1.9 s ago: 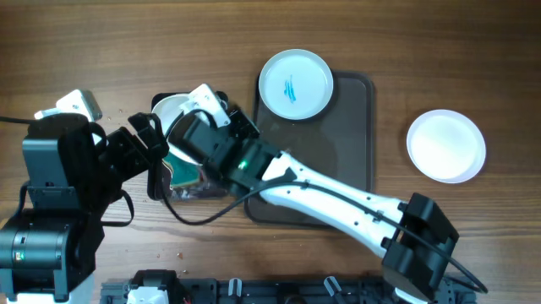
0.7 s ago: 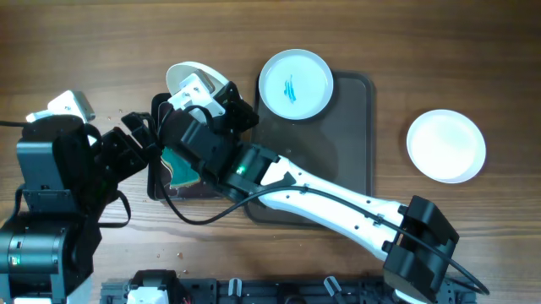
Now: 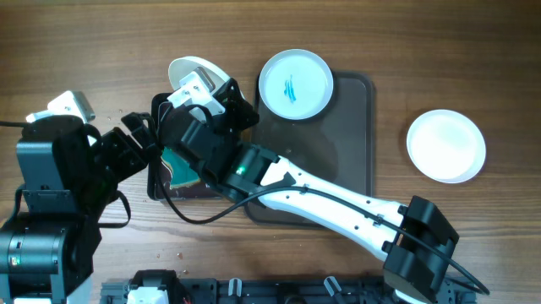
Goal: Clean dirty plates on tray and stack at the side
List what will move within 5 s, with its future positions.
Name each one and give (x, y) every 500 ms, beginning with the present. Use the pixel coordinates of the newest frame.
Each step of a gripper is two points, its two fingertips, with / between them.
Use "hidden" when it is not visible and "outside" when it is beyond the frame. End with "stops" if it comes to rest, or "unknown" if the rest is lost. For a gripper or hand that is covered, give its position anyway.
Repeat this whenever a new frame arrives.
white plate: (204, 87) (224, 79) (281, 73) (444, 86) (458, 153) (457, 152) (458, 152) (457, 153) (455, 151) (448, 148) (445, 147)
robot's right gripper: (232, 82)/(232, 81) (243, 103)/(243, 103) (334, 56)/(334, 56) (497, 126)/(498, 127) (478, 163)/(487, 178) (378, 99)/(393, 102) (328, 111)/(343, 112) (467, 149)/(467, 150) (489, 188)/(489, 188) (471, 161)/(471, 163) (378, 109)/(388, 111)

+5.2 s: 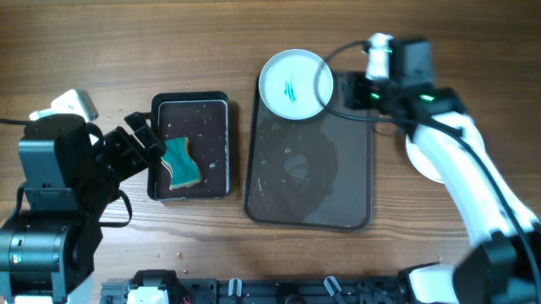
pale blue plate: (296, 84) (296, 84) (297, 105) (295, 123) (294, 141) (292, 159) stops
robot's left gripper: (104, 144)/(151, 119) (104, 144)/(151, 119) (104, 144)/(151, 118) (104, 144)/(151, 118) (108, 139)/(155, 115) (128, 153)/(167, 131) (178, 183)/(193, 174) (180, 180)/(192, 174) (170, 158)/(186, 151) (183, 168)/(183, 168) (180, 154)/(180, 154)
robot's right gripper: (341, 83)/(362, 82) (325, 78)/(340, 78) (332, 99)/(333, 99) (345, 149)/(345, 150) (329, 168)/(340, 172) (332, 148)/(348, 148) stops

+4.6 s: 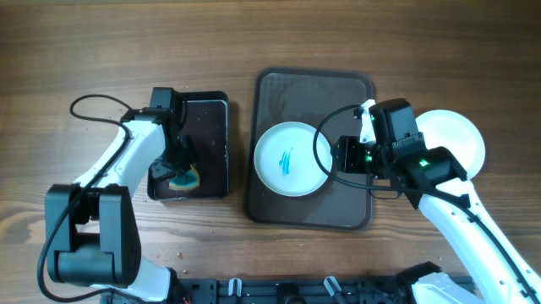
green and yellow sponge: (182, 170) (184, 167) (189, 155) (197, 137) (264, 136) (273, 145) (268, 157) (271, 159) (275, 160) (276, 158) (268, 139)
robot's left gripper: (182, 170)/(182, 170) (182, 155)/(182, 155) (183, 168)/(183, 168) (198, 133)/(198, 133) (268, 130)/(268, 130) (297, 158)/(298, 158) (259, 159)/(259, 159) (302, 151)/(302, 151) (310, 168)/(310, 168) (263, 156)/(263, 156) (263, 137)/(263, 137)
robot's right gripper: (332, 151)/(350, 152) (332, 151)/(350, 152) (339, 149)/(356, 153) (333, 160)/(347, 161) (327, 163)/(327, 163) stops

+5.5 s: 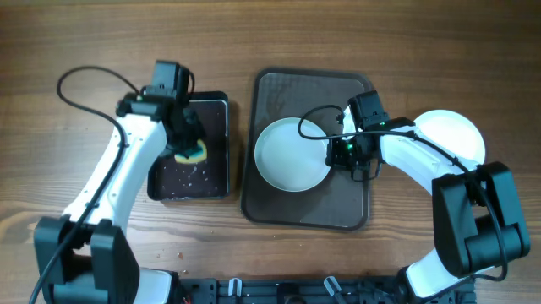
pale blue plate: (292, 155) (299, 156) (264, 144) (224, 128) (201, 116) (184, 105) (186, 96) (188, 89) (188, 80) (190, 79) (210, 86)
green and yellow sponge: (191, 145) (191, 159) stops
robot's left gripper: (187, 141)/(187, 141) (177, 158)/(197, 149) (151, 129)/(193, 110) (129, 134)/(175, 115) (128, 141)/(174, 122) stops
robot's right gripper: (328, 162)/(328, 162) (332, 163)/(333, 163) (313, 130)/(313, 130) (228, 122)/(228, 122) (223, 100)/(223, 99) (222, 91)/(222, 91) (220, 84)/(220, 84) (222, 78)/(222, 78) (220, 69)/(221, 69) (215, 69)/(215, 68) (241, 88)/(242, 88)

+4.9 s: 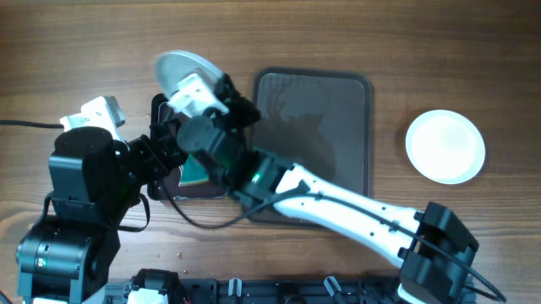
pale blue plate: (192, 81) (284, 104) (377, 127) (450, 145) stops
robot's right gripper: (228, 77)/(228, 77) (273, 91)/(273, 91) (473, 115)/(474, 116) (472, 177)/(473, 178) (477, 137)/(486, 154) (379, 181)/(414, 175) (381, 174)/(425, 152) (368, 180)/(415, 155) (360, 173)/(404, 150) stops

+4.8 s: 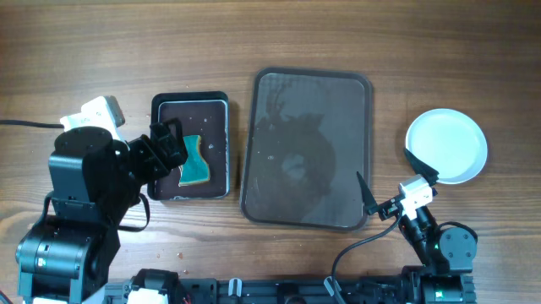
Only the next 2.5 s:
robot's left gripper: (130, 142)/(176, 123) (125, 136)/(169, 118) (133, 160)/(171, 151) (149, 165)/(183, 157) stops

